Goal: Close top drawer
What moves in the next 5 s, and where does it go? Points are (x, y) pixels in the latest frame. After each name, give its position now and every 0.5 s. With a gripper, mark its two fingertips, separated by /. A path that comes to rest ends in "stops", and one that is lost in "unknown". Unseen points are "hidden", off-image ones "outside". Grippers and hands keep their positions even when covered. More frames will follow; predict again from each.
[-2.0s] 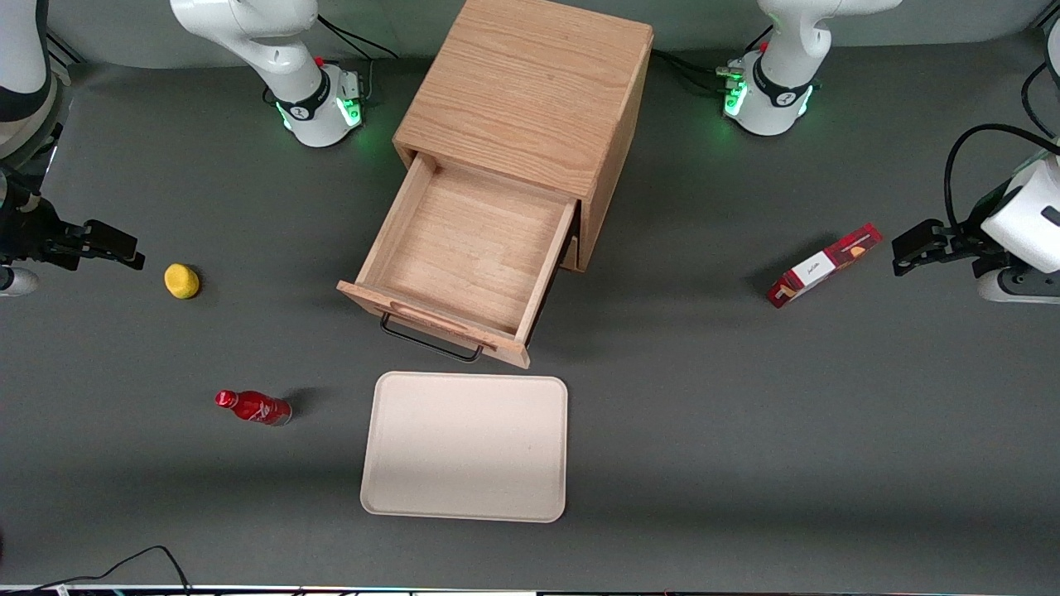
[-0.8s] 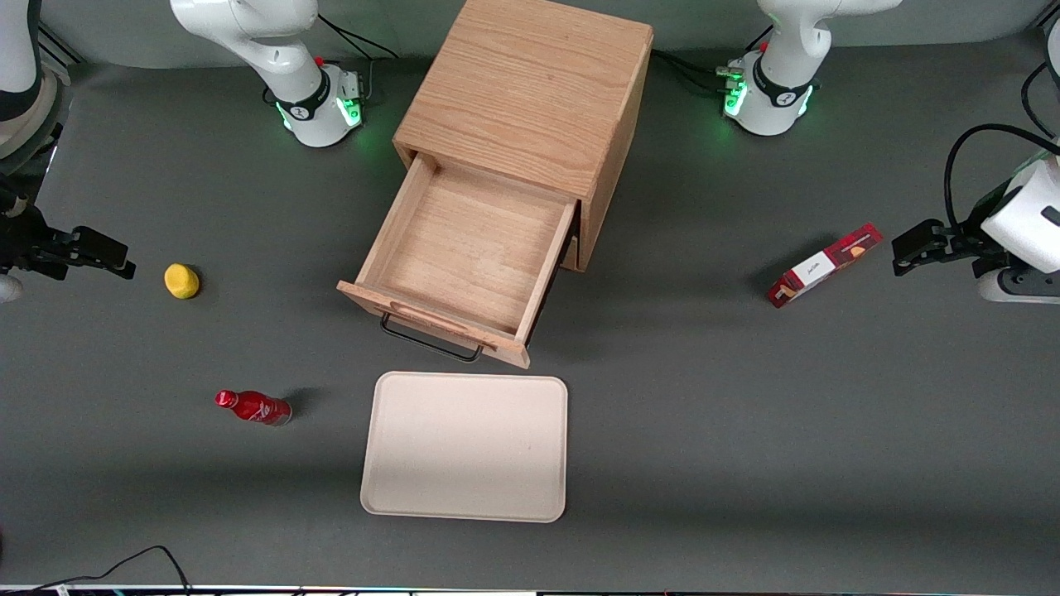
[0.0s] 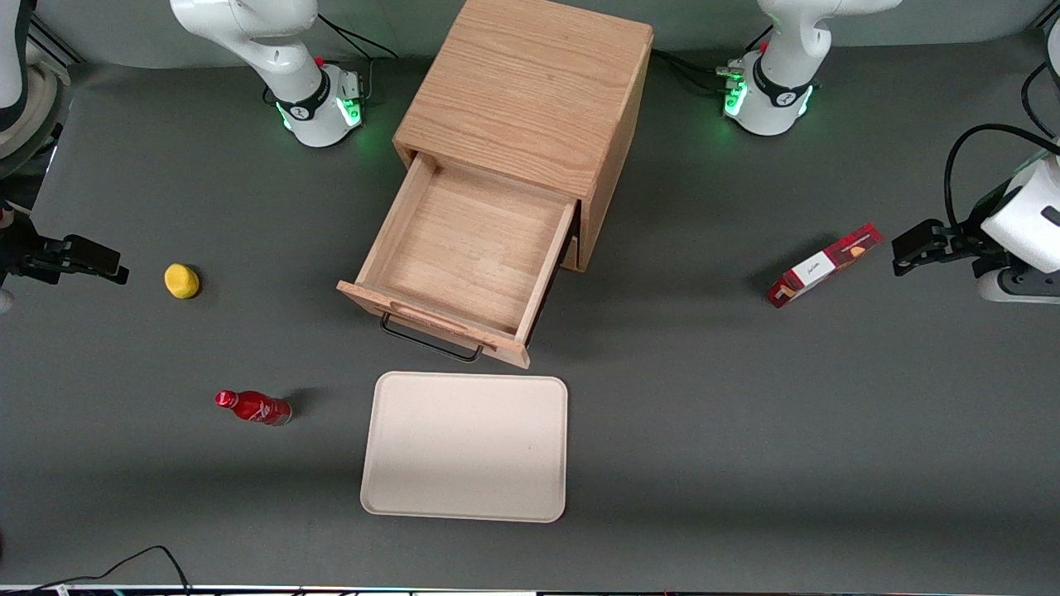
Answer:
gripper: (62, 279)/(125, 279) (137, 298)/(205, 281) (210, 331)/(276, 299) (250, 350)/(298, 298) (311, 358)/(348, 306) (339, 379)/(373, 327) (385, 374)/(413, 325) (391, 379)/(419, 331) (397, 381)/(426, 336) stops

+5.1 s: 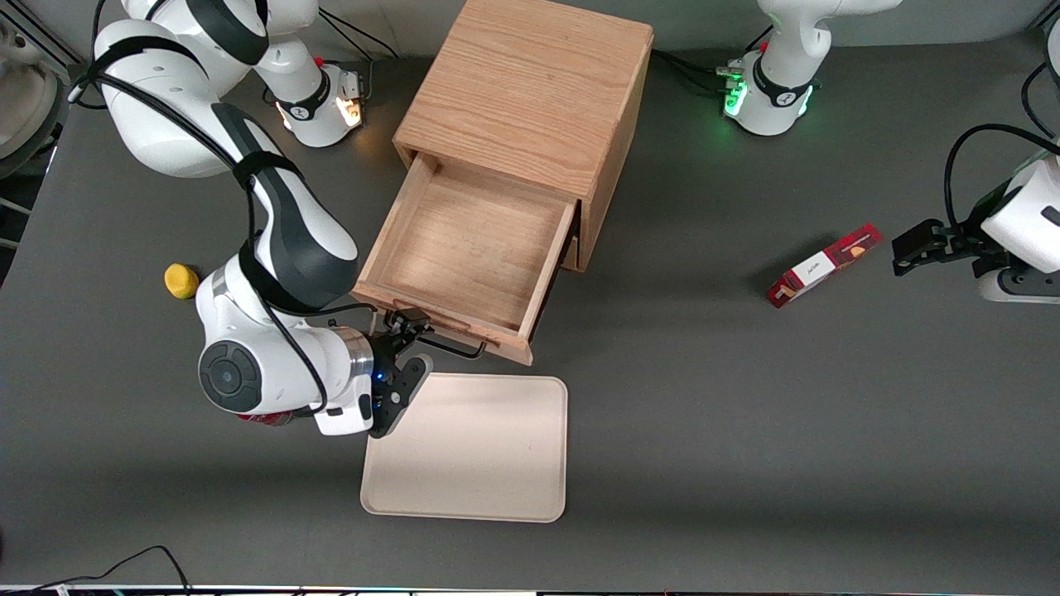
wooden top drawer: (467, 252) (472, 243) (477, 230) (482, 218) (489, 202) (495, 187) (503, 170) (508, 157) (512, 149) (515, 141) (515, 141)
gripper: (402, 374)/(429, 330) (407, 362)/(434, 318) (413, 345)/(440, 302) (423, 332)/(451, 290) (430, 314)/(459, 273) (438, 296)/(466, 255) (446, 276)/(474, 234) (452, 257)/(480, 215) (458, 249)/(486, 208) (461, 240)/(490, 201) (460, 238)/(491, 198)

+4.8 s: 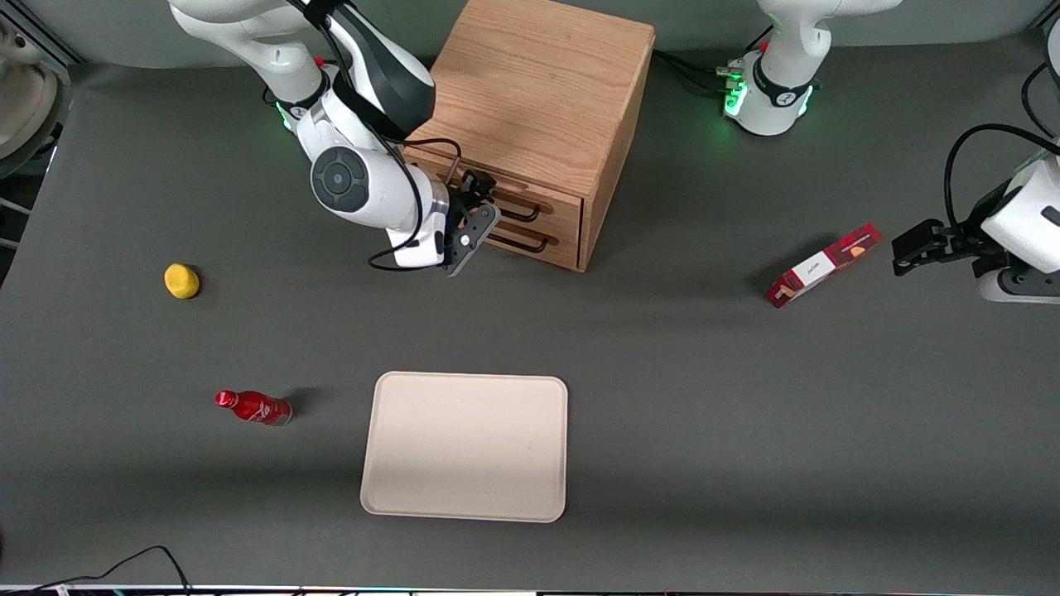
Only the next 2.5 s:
gripper: (460, 238)/(490, 199) (457, 234)/(488, 194) (418, 216)/(454, 171) (266, 164)/(327, 137) (112, 204)/(173, 205) (117, 228)/(175, 233)

